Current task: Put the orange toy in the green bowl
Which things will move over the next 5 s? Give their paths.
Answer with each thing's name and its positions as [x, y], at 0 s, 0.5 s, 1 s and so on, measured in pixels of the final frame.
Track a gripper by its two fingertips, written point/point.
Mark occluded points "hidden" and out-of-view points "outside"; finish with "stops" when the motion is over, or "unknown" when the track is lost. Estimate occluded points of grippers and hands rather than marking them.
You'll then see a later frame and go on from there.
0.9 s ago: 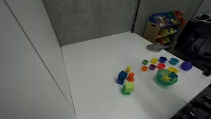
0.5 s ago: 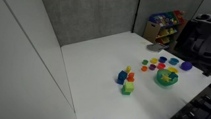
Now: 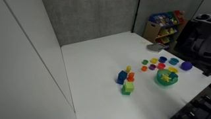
orange toy: [131, 77] [131, 77] [131, 77] [131, 77] [131, 77] [131, 77] [131, 77] [131, 77] [131, 77] [132, 75] [138, 70]
black robot gripper: outside outside [171, 51]/[170, 49] [156, 61]/[154, 59] [143, 68]/[142, 66] [136, 73]/[135, 70] [132, 76]/[131, 73] [130, 78]/[128, 74] [129, 77]/[128, 73] [131, 74]/[130, 71] [137, 68]/[136, 66]

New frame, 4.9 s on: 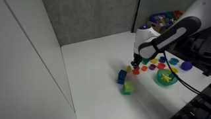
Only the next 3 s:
orange toy: [136, 70] [147, 66] [159, 64] [169, 69] [168, 70] [167, 70] [167, 70]
black robot gripper: [135, 69]/[134, 66] [146, 64]/[145, 61] [158, 62]/[157, 60] [167, 67]/[166, 65] [168, 70]/[166, 67] [165, 68]/[163, 65] [163, 66]/[161, 63]

